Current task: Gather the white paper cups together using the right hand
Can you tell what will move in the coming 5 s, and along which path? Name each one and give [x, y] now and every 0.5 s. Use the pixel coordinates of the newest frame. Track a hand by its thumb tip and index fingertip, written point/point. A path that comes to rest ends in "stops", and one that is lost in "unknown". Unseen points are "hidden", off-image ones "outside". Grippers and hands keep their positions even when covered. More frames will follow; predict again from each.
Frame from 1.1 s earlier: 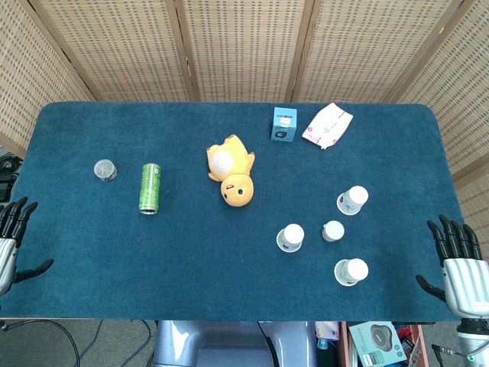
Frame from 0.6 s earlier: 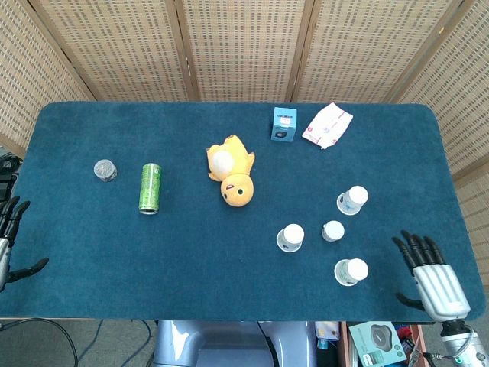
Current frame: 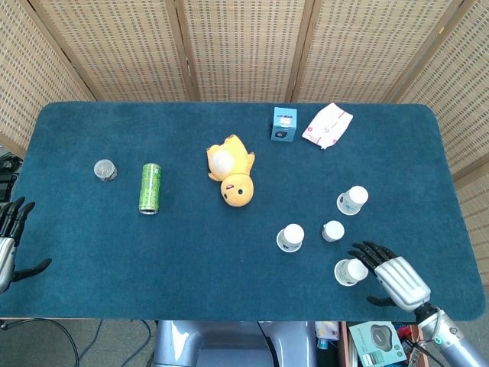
white paper cup: [351, 271] [351, 271] [348, 270] [341, 259] [324, 247] [314, 242] [310, 239] stops
white paper cup: [290, 238] [290, 238] [290, 238] [290, 238] [290, 238] [287, 237] [282, 236] stops
left robot hand: [51, 260]/[34, 203] [50, 258]/[34, 201] [50, 258]/[33, 200] [50, 258]/[34, 200] [50, 257]/[32, 200] [48, 257]/[31, 200] [48, 257]/[30, 200] [47, 256]/[30, 199] [48, 252]/[31, 195] stops
right robot hand: [367, 298]/[348, 252] [363, 288]/[349, 252] [357, 283]/[348, 255] [348, 271]/[342, 244] [329, 258]/[324, 231] [318, 253]/[311, 225] [313, 251]/[305, 220] [315, 240]/[305, 189] [343, 212]/[337, 163] [350, 209]/[345, 167] [350, 209]/[348, 181]

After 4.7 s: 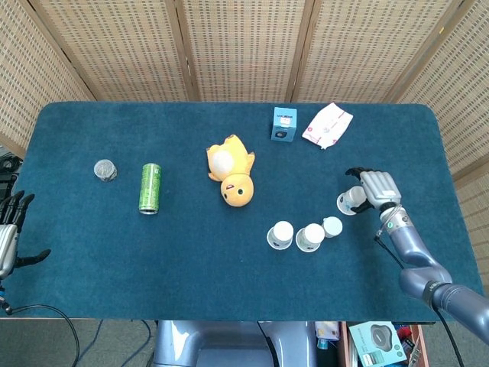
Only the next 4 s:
white paper cup: [352, 200] [350, 201] [322, 209] [302, 221] [299, 228] [302, 229] stops
left robot hand: [50, 250]/[34, 195] [50, 251]/[34, 195] [51, 251]/[35, 195] [50, 251]/[34, 195] [51, 252]/[34, 196] [51, 252]/[35, 196] [51, 252]/[35, 196] [52, 252]/[36, 196] [55, 260]/[39, 203]
right robot hand: [351, 209]/[345, 173] [349, 209]/[350, 187] [324, 218]/[322, 193] [305, 231]/[299, 205] [300, 239]/[292, 213] [304, 240]/[296, 213] [305, 243]/[290, 200] [325, 240]/[310, 185] [377, 255]/[372, 200]

